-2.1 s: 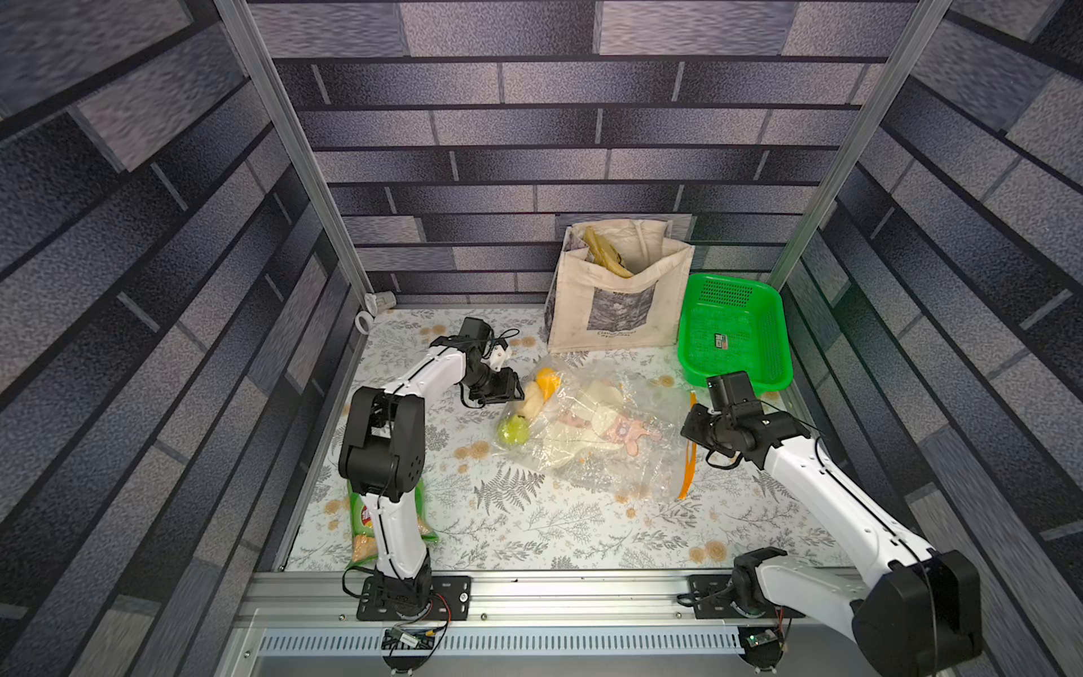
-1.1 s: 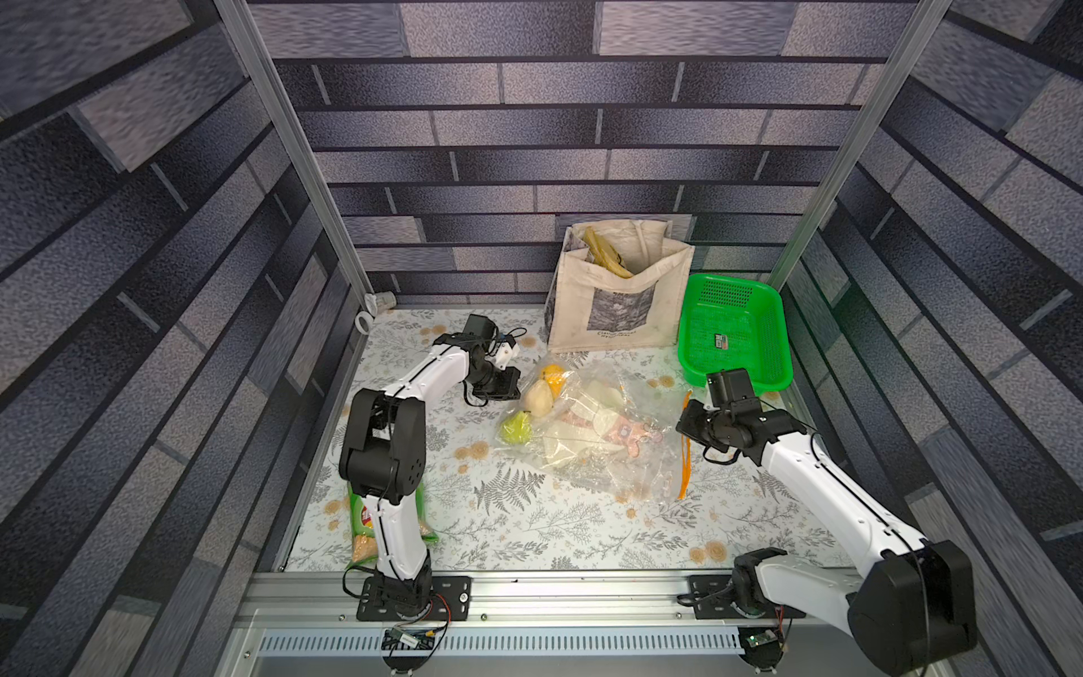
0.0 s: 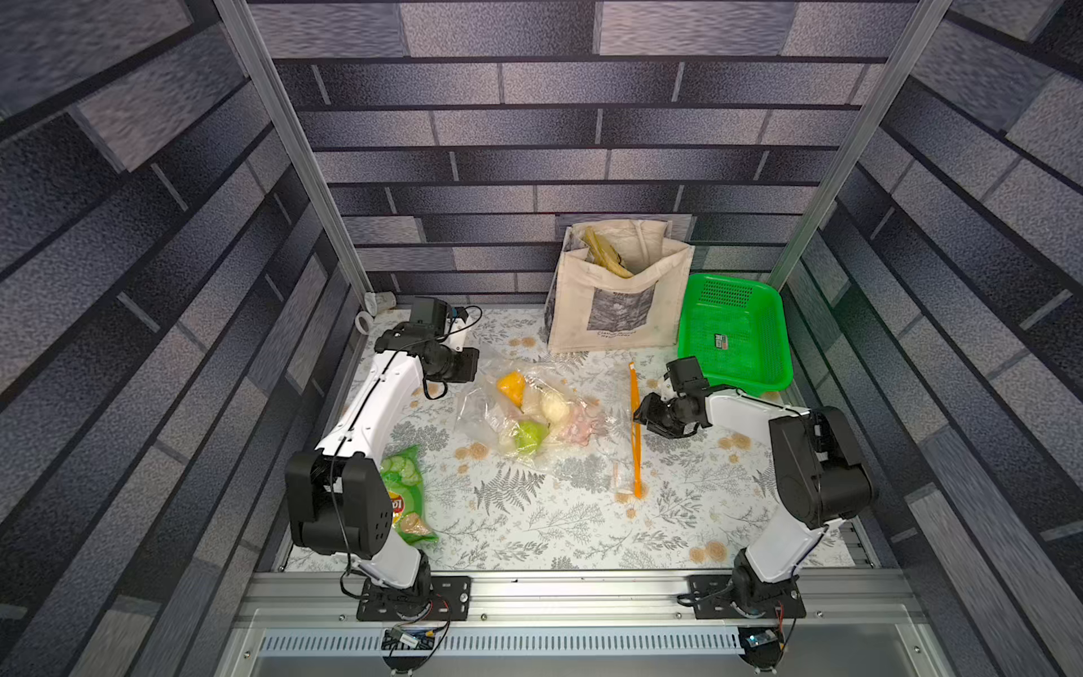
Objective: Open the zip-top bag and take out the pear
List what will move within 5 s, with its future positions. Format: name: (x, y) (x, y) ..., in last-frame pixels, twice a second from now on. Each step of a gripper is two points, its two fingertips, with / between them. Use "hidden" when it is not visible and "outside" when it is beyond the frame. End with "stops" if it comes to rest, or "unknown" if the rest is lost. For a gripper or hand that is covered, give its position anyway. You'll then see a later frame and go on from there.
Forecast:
clear zip-top bag with orange zipper: (555, 421) (552, 424) (553, 424) (553, 425) (553, 425) (552, 425) (551, 419) (548, 405) (540, 394) stops
green pear: (530, 437) (530, 440) (531, 440) (531, 440) (531, 440) (532, 439) (532, 433) (530, 420) (516, 415) stops
robot's left gripper: (475, 371)/(475, 371) (465, 401)/(465, 401) (464, 402)/(464, 402) (464, 402)/(465, 402) (466, 402)/(466, 402) (466, 402)/(466, 402) (457, 381)/(457, 381) (453, 389)/(454, 389) (450, 347)/(450, 347) (452, 352)/(452, 352) (467, 335)/(467, 335)
robot's right gripper: (632, 418)/(647, 427) (638, 420)/(648, 425) (635, 425)/(650, 432) (631, 427)/(638, 431) (634, 429)/(640, 433) (632, 436)/(635, 438) (634, 403)/(634, 403) (627, 391)/(627, 392) stops

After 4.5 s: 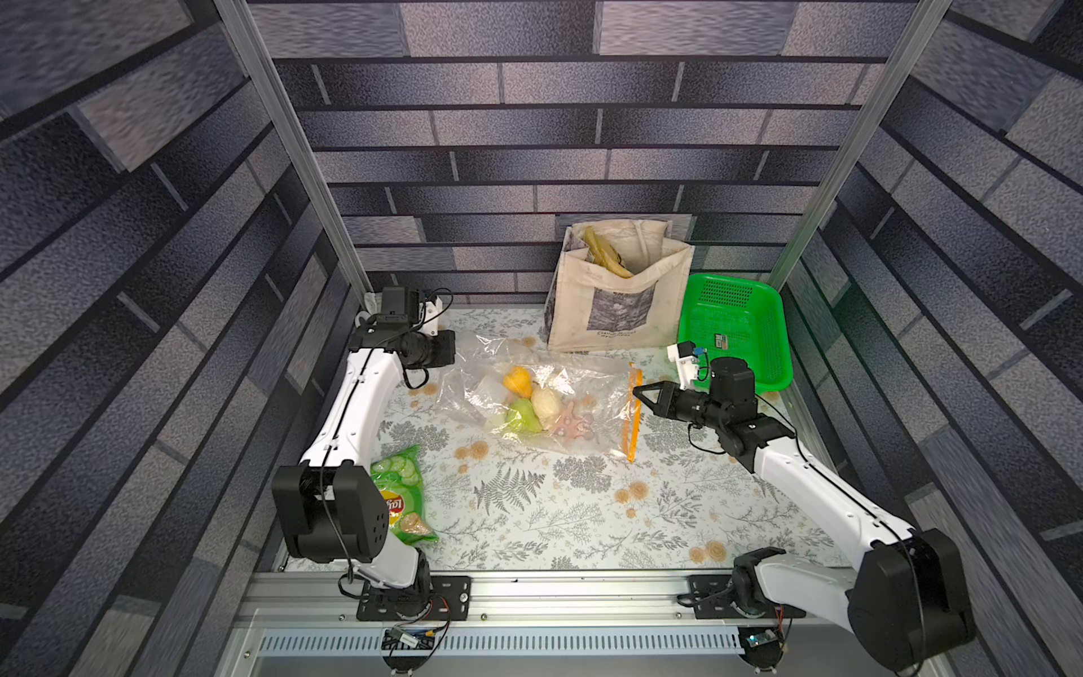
green pear: (521, 416) (522, 413) (531, 417) (547, 428) (547, 425) (544, 423) (536, 418) (544, 422) (551, 428) stops
beige pear: (547, 405) (548, 405) (556, 406) (570, 408) (569, 406) (567, 407) (562, 408) (572, 410) stops
orange-yellow pear: (520, 381) (525, 380) (531, 384) (538, 394) (536, 394) (535, 393) (532, 388) (537, 393) stops
robot's left gripper: (452, 352)/(452, 352) (467, 335)/(467, 335) (463, 341)/(463, 341) (449, 372)/(456, 371) (451, 376)/(464, 374) (459, 377)/(460, 377) (473, 335)/(473, 335) (471, 343)/(471, 343) (449, 360)/(467, 359) (511, 342)/(528, 352) (555, 360)/(568, 379)

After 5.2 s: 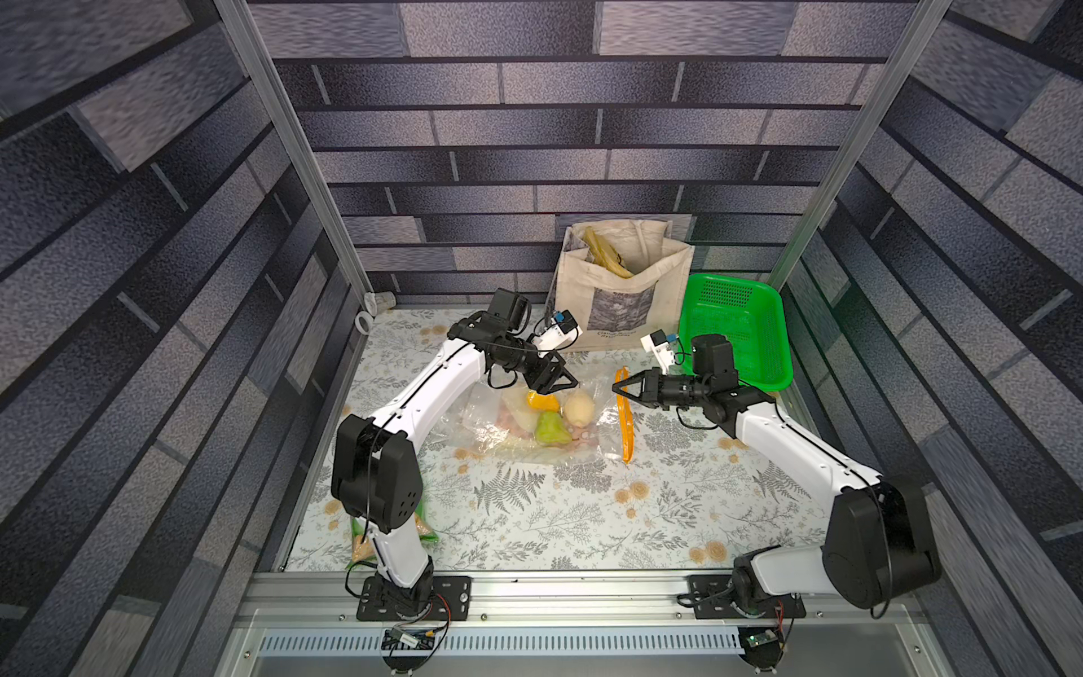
orange-yellow pear: (543, 398) (543, 398) (543, 398) (543, 398) (543, 398) (541, 398) (539, 400) (538, 403) (537, 406) (532, 406) (515, 403)
robot's left gripper: (565, 365)/(577, 384) (576, 377)/(585, 398) (579, 377)/(584, 392) (583, 387)/(583, 388) (579, 384)/(579, 384) (578, 381)/(578, 381) (578, 378)/(578, 378) (579, 378)/(579, 378) (576, 379)/(576, 379) (572, 380)/(572, 381) (555, 376)/(556, 376)
robot's right gripper: (612, 388)/(612, 388) (611, 390)/(611, 390) (609, 390)/(610, 390) (610, 389)/(610, 390) (631, 383)/(639, 388) (613, 402)/(627, 412) (595, 396)/(611, 410) (580, 405)/(598, 421) (568, 397)/(584, 413) (558, 391)/(571, 405) (571, 383)/(585, 395)

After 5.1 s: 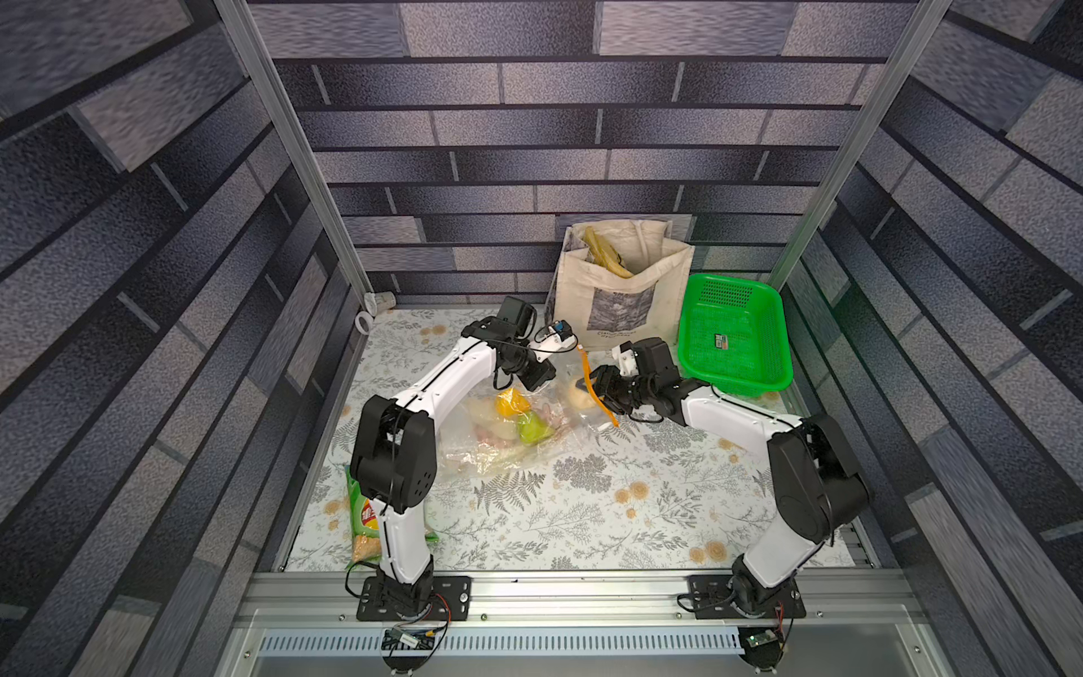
beige pear: (584, 394) (646, 359) (696, 331) (699, 333) (701, 335) (707, 341) (714, 346) stops
robot's right gripper: (579, 383)/(593, 395) (645, 369)/(661, 382) (691, 322)/(714, 331) (695, 323)/(717, 327) (694, 325)/(717, 330) (691, 329)/(724, 335) (707, 323)/(742, 335) (662, 367)/(692, 384) (618, 396)/(634, 408) (576, 411)/(594, 424) (549, 415)/(570, 428)

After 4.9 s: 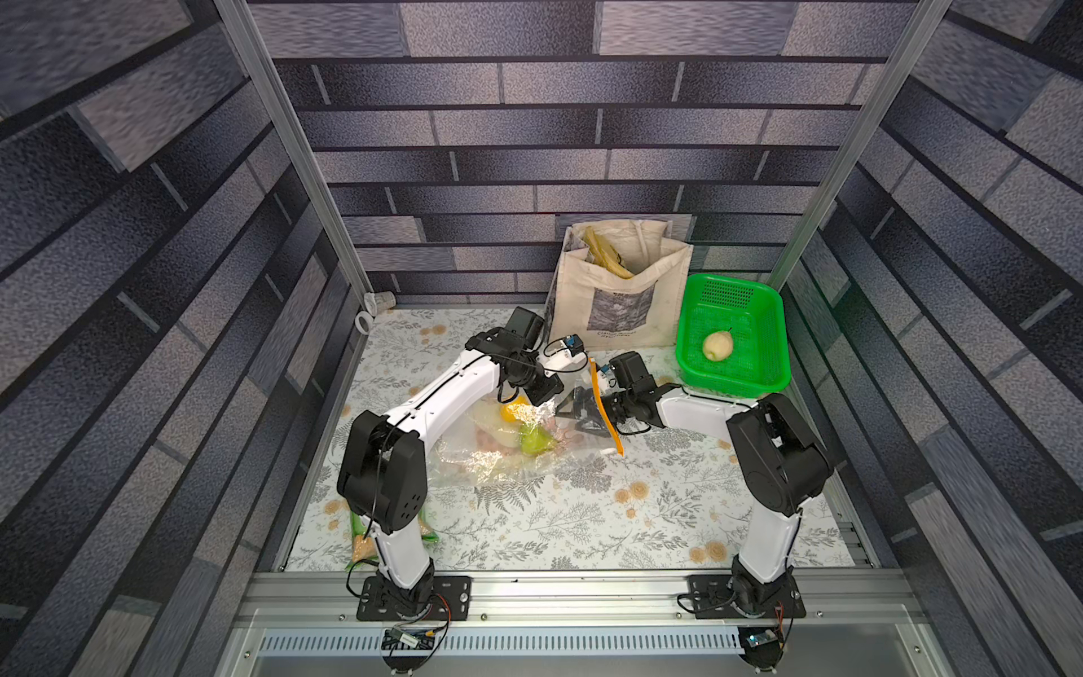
green pear: (536, 440) (536, 436) (535, 432) (539, 428) (552, 424) (572, 416) (633, 383) (716, 330) (745, 326) (750, 343) (750, 346)
robot's right gripper: (553, 414)/(574, 428) (541, 428)/(560, 433) (529, 437)/(546, 431) (527, 435)/(541, 430) (534, 434)/(546, 433) (562, 411)/(573, 413) (623, 376)/(638, 382) (699, 316)/(720, 328) (745, 316)/(768, 329) (740, 339)/(761, 351) (735, 333)/(763, 348)

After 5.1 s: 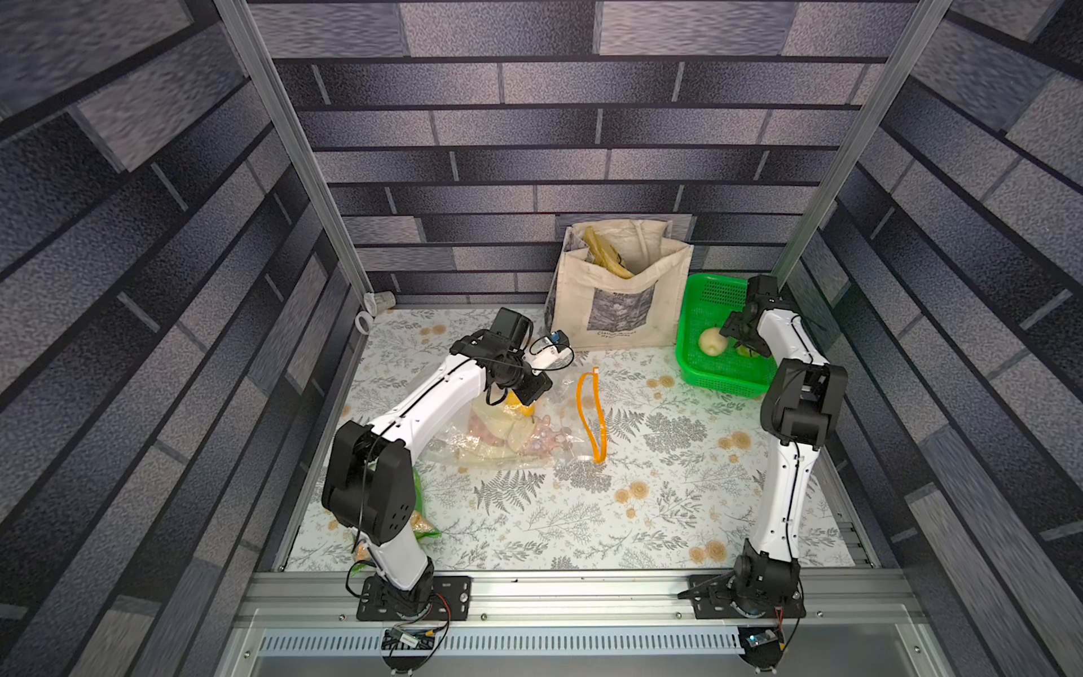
robot's left gripper: (549, 387)/(549, 387) (550, 388)/(550, 388) (553, 390)/(553, 390) (555, 391)/(555, 391) (557, 392)/(558, 392) (557, 390)/(557, 390) (557, 387)/(557, 388) (553, 385)/(553, 385) (564, 390)/(564, 390) stops
robot's right gripper: (734, 333)/(763, 348) (748, 335)/(772, 351) (660, 393)/(679, 405) (618, 406)/(632, 413) (581, 420)/(593, 423) (562, 428)/(574, 432) (549, 432)/(562, 436) (548, 442)/(565, 445) (538, 424)/(563, 427) (521, 417)/(545, 417) (509, 412)/(532, 405)

